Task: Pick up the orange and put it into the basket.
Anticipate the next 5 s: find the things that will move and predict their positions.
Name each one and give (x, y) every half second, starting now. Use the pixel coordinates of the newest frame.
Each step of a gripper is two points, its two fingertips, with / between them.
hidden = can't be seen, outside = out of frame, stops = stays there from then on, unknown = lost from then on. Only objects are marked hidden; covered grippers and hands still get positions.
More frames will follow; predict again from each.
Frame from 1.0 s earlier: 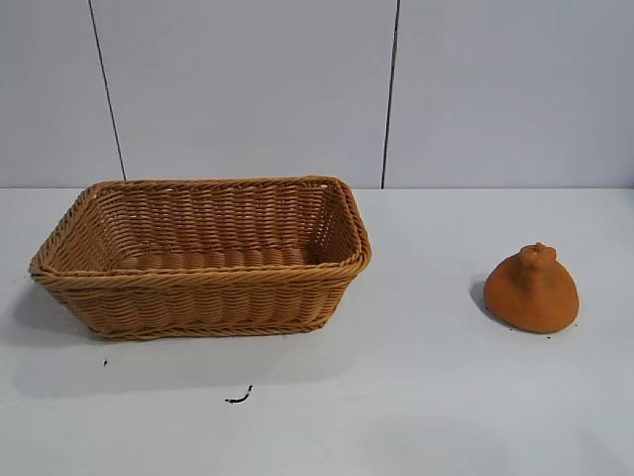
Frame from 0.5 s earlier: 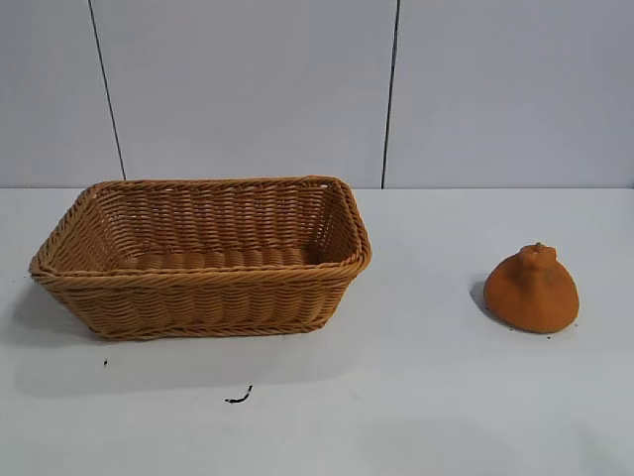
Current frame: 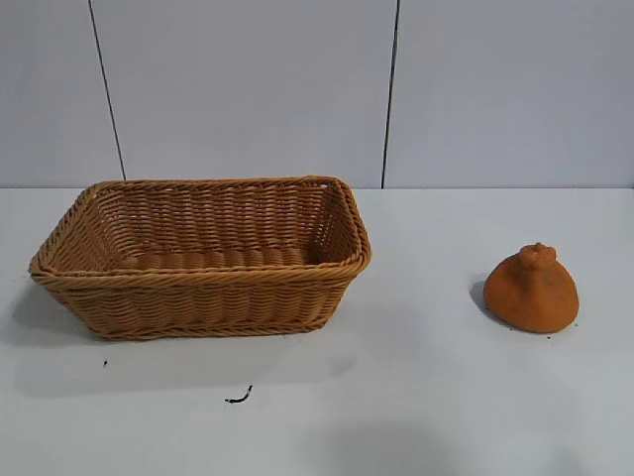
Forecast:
orange: (532, 292) (532, 292) (532, 292) (534, 287) (539, 245) (523, 114) (410, 103) (238, 163) (203, 238) (209, 262) (208, 258)
black gripper: outside outside (512, 221)/(614, 230) (502, 283)/(585, 286) (532, 249)/(560, 233) (513, 118)/(546, 102) (402, 106)/(434, 89) (231, 170)/(260, 156) (193, 239)/(227, 228) (179, 230)/(262, 221) (266, 139)/(356, 128)

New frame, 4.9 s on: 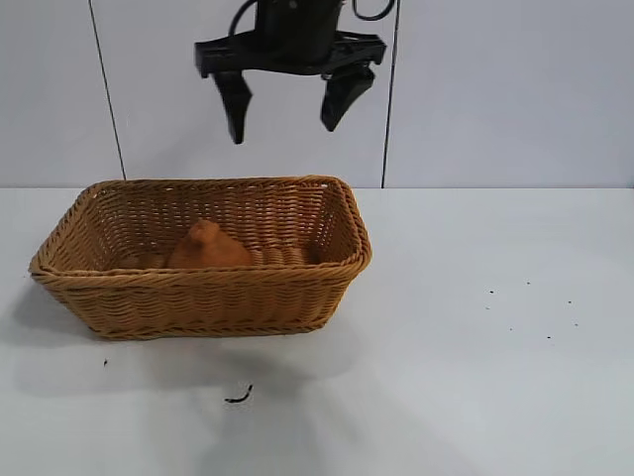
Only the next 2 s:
black gripper: (238, 143)/(328, 130) (413, 120)/(497, 117) (484, 128)/(568, 133) (573, 167)/(632, 175) outside

